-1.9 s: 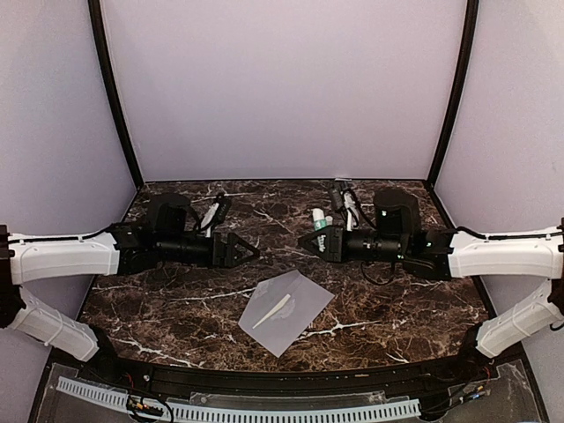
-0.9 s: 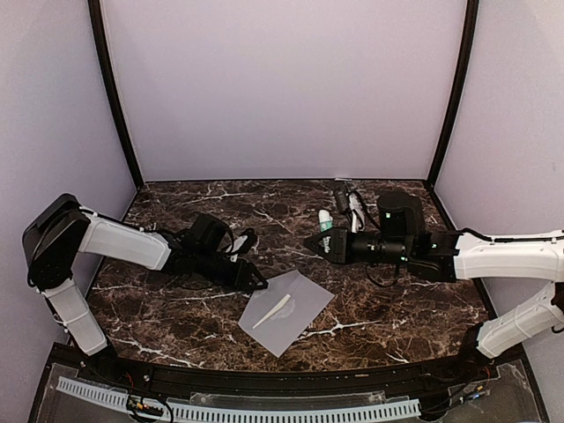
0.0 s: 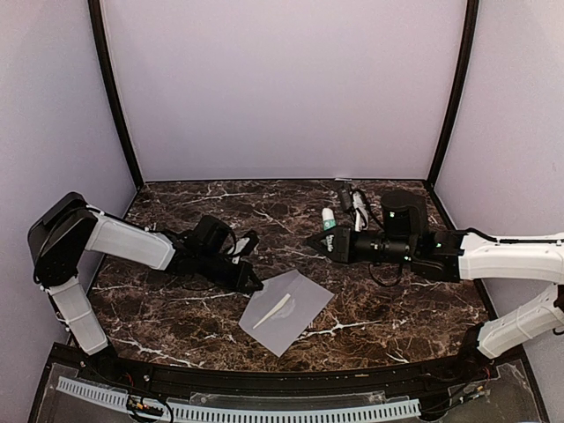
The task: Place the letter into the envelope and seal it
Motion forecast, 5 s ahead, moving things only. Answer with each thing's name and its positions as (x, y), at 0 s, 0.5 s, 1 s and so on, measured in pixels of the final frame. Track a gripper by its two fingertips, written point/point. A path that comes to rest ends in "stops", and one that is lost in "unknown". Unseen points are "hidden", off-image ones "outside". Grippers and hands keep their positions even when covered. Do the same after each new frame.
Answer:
grey envelope: (285, 311) (268, 294) (263, 297) stops
cream folded letter: (284, 313) (268, 296) (264, 300) (263, 300) (263, 300) (263, 300) (263, 300) hidden hidden hidden hidden
green and white glue stick: (330, 231) (330, 232) (329, 233) (328, 235) (328, 236) (325, 238) (322, 249) (318, 259) (310, 265) (288, 272) (271, 280)
robot's left gripper: (261, 287)/(261, 287) (243, 274)/(243, 274) (230, 282)/(243, 282) (215, 267)/(224, 265) (221, 282)/(226, 282) (231, 284)/(234, 283) (246, 285)/(248, 285) (253, 293)/(254, 293) (257, 295)/(257, 295) (256, 298)/(256, 298) (255, 299)/(256, 299)
robot's right gripper: (309, 240)/(314, 240) (309, 241)/(314, 241) (309, 243)/(314, 243) (308, 246)/(313, 246) (308, 246)/(313, 246) (306, 248)/(311, 248) (304, 260)/(309, 260) (301, 270)/(306, 270) (297, 278)/(302, 278) (274, 281)/(279, 281) (256, 292)/(261, 292)

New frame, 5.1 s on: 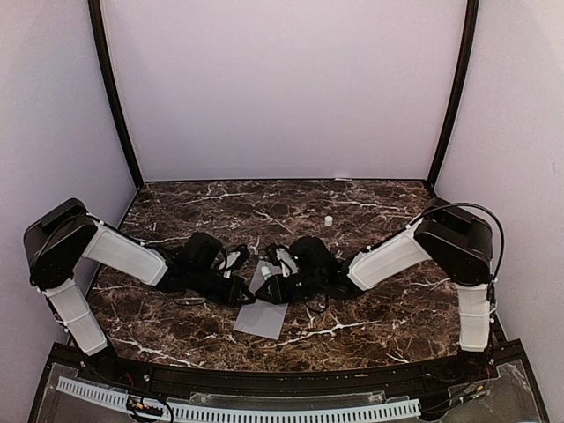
green and white glue stick: (269, 282) (269, 282) (269, 284) (269, 285) (269, 285) (269, 283) (268, 281) (267, 279) (265, 280) (261, 294) (267, 278)
robot's left gripper: (254, 300)/(254, 300) (250, 308)/(250, 308) (248, 321)/(248, 321) stops
robot's right gripper: (257, 295)/(262, 294) (257, 294)/(263, 294) (256, 295)/(262, 295) (251, 307)/(257, 306) (261, 294)/(266, 294) (258, 297)/(263, 296) (253, 306)/(259, 305) (256, 290)/(261, 290) (254, 290)/(260, 290) (250, 313)/(255, 311) (258, 292)/(264, 291)

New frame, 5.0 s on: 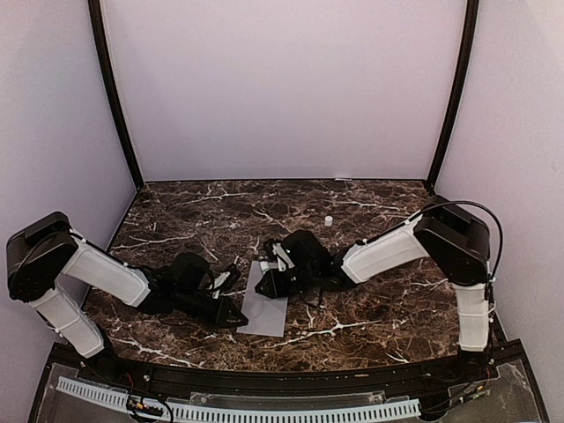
green and white glue stick: (268, 277) (263, 278) (259, 292) (263, 281) (259, 284) (260, 288) (264, 285) (263, 277) (262, 276) (261, 294) (268, 277)
robot's left gripper: (245, 322)/(246, 322) (245, 322)/(246, 322) (245, 322)/(246, 322) (245, 322)/(245, 322) (245, 322)/(245, 322) (245, 322)/(245, 322) (244, 323)/(244, 323) (244, 323)/(244, 323) (244, 323)/(244, 323) (243, 323)/(243, 323) (227, 291)/(237, 292)
robot's right gripper: (258, 289)/(264, 288) (254, 288)/(260, 287) (249, 311)/(254, 309) (254, 289)/(260, 288) (251, 292)/(257, 291) (250, 307)/(255, 306) (257, 296)/(263, 295) (254, 289)/(260, 288) (252, 288)/(257, 287) (251, 308)/(257, 307) (255, 296)/(260, 294)

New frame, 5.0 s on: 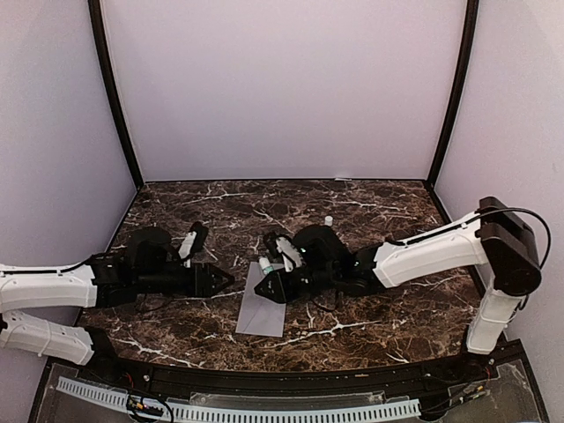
green and white glue stick: (269, 276) (281, 244) (276, 249) (269, 253) (267, 255) (269, 258) (271, 260) (271, 258) (271, 254) (274, 249) (277, 247)
robot's left gripper: (222, 279)/(234, 280) (240, 234)/(244, 236) (269, 238)/(270, 246) (270, 238)/(271, 241) (269, 238)/(270, 240) (271, 239)/(273, 240) (273, 242)/(275, 243) (273, 243)/(278, 246) (279, 247)/(282, 249) stops
robot's right gripper: (256, 291)/(262, 289) (256, 258)/(259, 254) (251, 269)/(251, 265) (242, 273)/(243, 269) (245, 274)/(246, 266) (274, 271)/(272, 263) (271, 279)/(269, 274) (270, 276)/(269, 273) (270, 273)/(269, 270) (273, 265)/(273, 262) (275, 263)/(274, 260)

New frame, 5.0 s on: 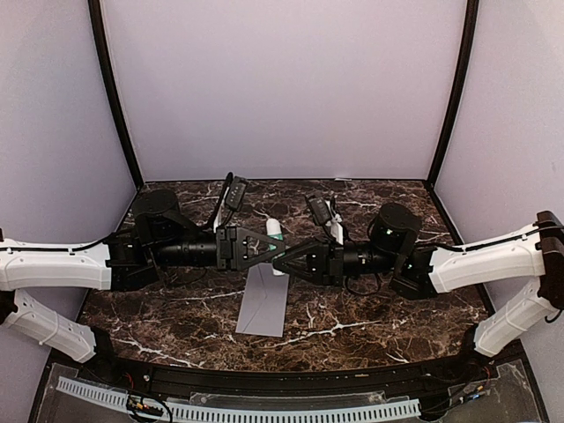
green and white glue stick: (277, 247) (277, 245) (276, 238) (275, 235) (274, 238) (274, 237) (264, 229) (276, 222) (289, 216) (283, 231) (276, 246)
robot's left gripper: (283, 246)/(284, 247) (284, 245)/(285, 246) (283, 237)/(283, 238) (282, 233)/(282, 234) (282, 237)/(282, 238) (281, 237)/(282, 238) (268, 228)/(271, 226) (266, 236)/(271, 235) (271, 241)/(276, 243) (269, 236)/(268, 242) (280, 242)/(271, 251)
robot's right gripper: (275, 263)/(274, 260) (276, 261)/(275, 259) (286, 266)/(280, 259) (282, 267)/(277, 262) (277, 262)/(274, 260) (276, 259)/(276, 257) (261, 246)/(267, 244) (262, 252)/(269, 250) (283, 235)/(286, 234) (279, 256)/(277, 253) (275, 274)/(272, 272)

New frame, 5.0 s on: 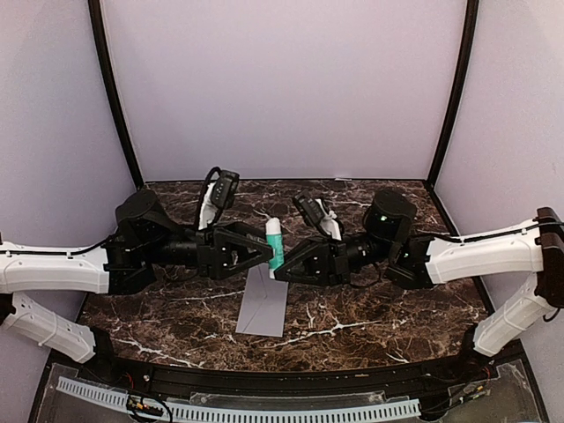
green and white glue stick: (276, 248) (272, 250) (272, 246) (270, 241) (267, 240) (268, 233) (263, 228) (259, 229) (257, 230) (255, 231) (252, 234)
robot's left gripper: (280, 242)/(272, 252) (285, 247)/(280, 251) (284, 241)/(282, 243) (278, 234)/(281, 234) (273, 238)/(278, 236) (274, 227)/(278, 226) (274, 223)/(274, 223) (271, 222)/(268, 223) (269, 222)/(266, 224) (263, 219)/(265, 221) (256, 224)/(261, 224)
robot's right gripper: (275, 275)/(272, 272) (273, 276)/(270, 274) (274, 270)/(272, 268) (270, 258)/(273, 255) (266, 258)/(273, 255) (288, 248)/(302, 239) (278, 255)/(280, 249) (262, 257)/(261, 252) (258, 259)/(257, 257) (254, 248)/(258, 245) (251, 248)/(258, 245)

